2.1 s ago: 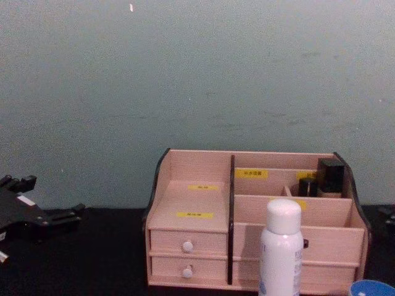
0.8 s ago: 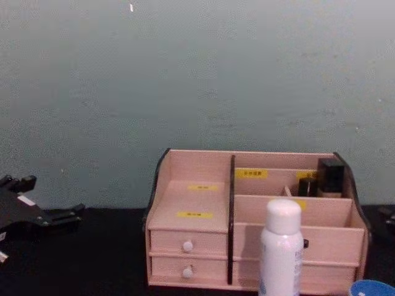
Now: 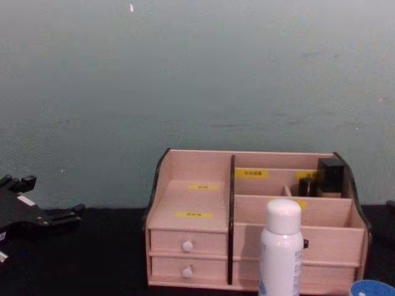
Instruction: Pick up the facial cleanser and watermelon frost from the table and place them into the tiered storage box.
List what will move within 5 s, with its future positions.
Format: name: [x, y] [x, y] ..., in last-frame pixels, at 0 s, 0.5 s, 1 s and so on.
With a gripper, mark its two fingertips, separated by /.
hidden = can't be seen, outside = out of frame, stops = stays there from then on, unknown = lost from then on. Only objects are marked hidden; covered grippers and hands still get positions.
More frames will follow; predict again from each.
white spray bottle: [281, 257] [281, 257] [281, 257] [281, 257] [281, 257] [281, 257] [281, 257] [281, 257] [282, 222] [283, 179] [284, 136]
robot's right gripper: [393, 207]/outside [386, 204]/outside [336, 257]/[365, 213] [294, 265]/[322, 224] [262, 259]/[293, 222] [256, 263]/[287, 227] [254, 266]/[285, 231] [256, 262]/[283, 233] [260, 257]/[278, 236] [261, 224]/[280, 205] [263, 128]/[285, 114]

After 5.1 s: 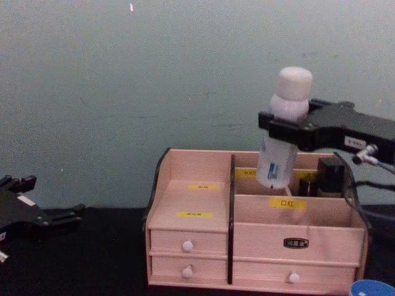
white spray bottle: [284, 128] [280, 126] [274, 149] [269, 167] [268, 170] [262, 176] stops
robot's right gripper: [264, 118]/[288, 106] [261, 118]/[284, 107] [256, 140]/[278, 128] [251, 159]/[273, 147] [251, 160]/[272, 148] [247, 162]/[277, 145] [245, 162]/[281, 142] [270, 133]/[308, 111] [346, 166]/[379, 137] [370, 248]/outside [364, 286]/[392, 253]

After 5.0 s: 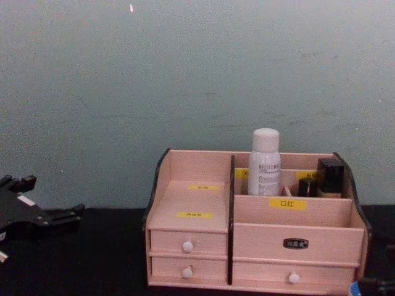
clear jar with blue lid: [372, 292] [372, 292] [372, 292] [372, 292] [372, 292] [372, 292] [371, 291] [351, 284] [303, 234] [250, 174] [216, 162]
robot's right gripper: [364, 286]/[392, 253] outside/[389, 272] outside/[388, 282] outside/[385, 285] outside/[385, 284] outside/[380, 288] outside/[380, 288] [344, 288]/[362, 263] [295, 229]/[314, 206] [239, 165]/[260, 146] [205, 154]/[228, 139]

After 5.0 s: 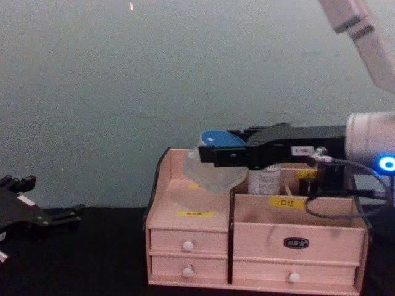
clear jar with blue lid: [216, 162] [203, 176] [199, 189] [198, 192] stops
robot's right gripper: [205, 154]/[228, 139] [190, 167]/[214, 154] [187, 183]/[210, 169] [186, 185]/[209, 172] [185, 187]/[212, 172] [184, 183]/[217, 164] [207, 165]/[239, 143] [299, 211]/[322, 181] outside outside outside

